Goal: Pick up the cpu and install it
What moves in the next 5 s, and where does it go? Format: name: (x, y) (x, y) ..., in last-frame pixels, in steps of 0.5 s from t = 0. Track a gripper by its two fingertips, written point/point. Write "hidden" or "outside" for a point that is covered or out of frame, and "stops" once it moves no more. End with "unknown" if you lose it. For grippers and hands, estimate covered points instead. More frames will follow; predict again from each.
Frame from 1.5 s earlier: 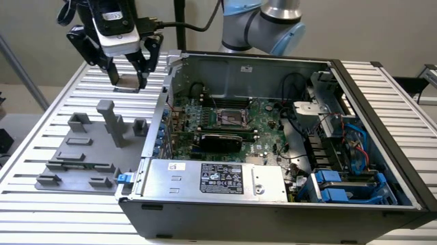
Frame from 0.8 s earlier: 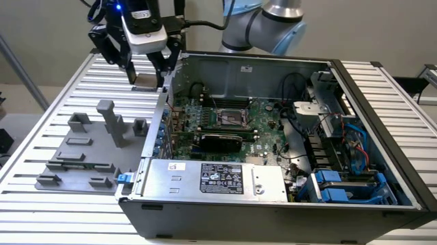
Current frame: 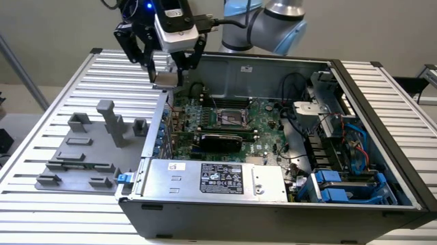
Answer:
square silver CPU chip: (166, 81) (175, 77) (184, 74) (193, 70) (202, 67) (213, 67) (223, 69) (231, 70) (237, 71) stops
gripper: (182, 85)/(158, 83) (191, 82)/(168, 80) (198, 77)/(176, 75) (205, 73)/(184, 71) (215, 71)/(194, 69) (225, 72)/(204, 70) (235, 73)/(215, 71) (244, 74)/(224, 72) (246, 74)/(227, 73) stops

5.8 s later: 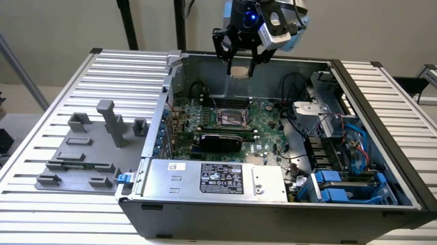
gripper: (249, 75)/(230, 74) (249, 75)/(230, 74) (249, 76)/(230, 74) (249, 77)/(230, 74) (249, 78)/(231, 74) (249, 79)/(232, 74) (250, 80)/(232, 74) (250, 82)/(233, 75) (250, 83)/(234, 76) (249, 85)/(235, 77) (249, 87)/(236, 78)

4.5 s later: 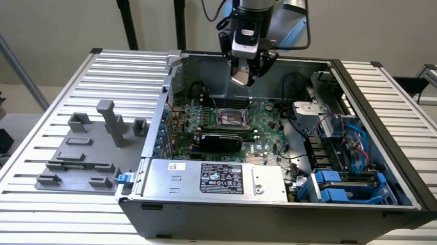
square silver CPU chip: (240, 78) (240, 80) (240, 82) (240, 84) (240, 86) (241, 87) (242, 89) (242, 91) (242, 92) stops
gripper: (249, 85)/(235, 77) (249, 87)/(236, 78) (249, 89)/(237, 79) (248, 91)/(237, 80) (248, 93)/(238, 82) (247, 95)/(239, 84) (247, 97)/(240, 85) (246, 98)/(241, 86) (245, 99)/(241, 87) (243, 100)/(240, 88) (240, 100)/(237, 88)

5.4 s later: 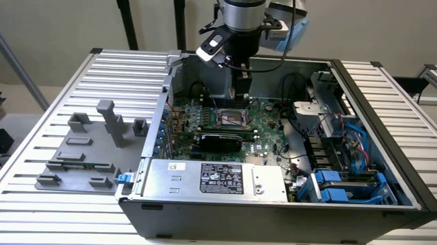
square silver CPU chip: (238, 93) (237, 94) (236, 96) (234, 101) (232, 104) (231, 106) (231, 109) (231, 110) (231, 112) stops
gripper: (238, 100)/(236, 89) (238, 102)/(235, 90) (237, 104)/(235, 92) (235, 108)/(234, 96) (233, 111)/(232, 99) (232, 113)/(232, 100) (232, 115)/(232, 103) (232, 117)/(231, 105) (231, 119)/(231, 107) stops

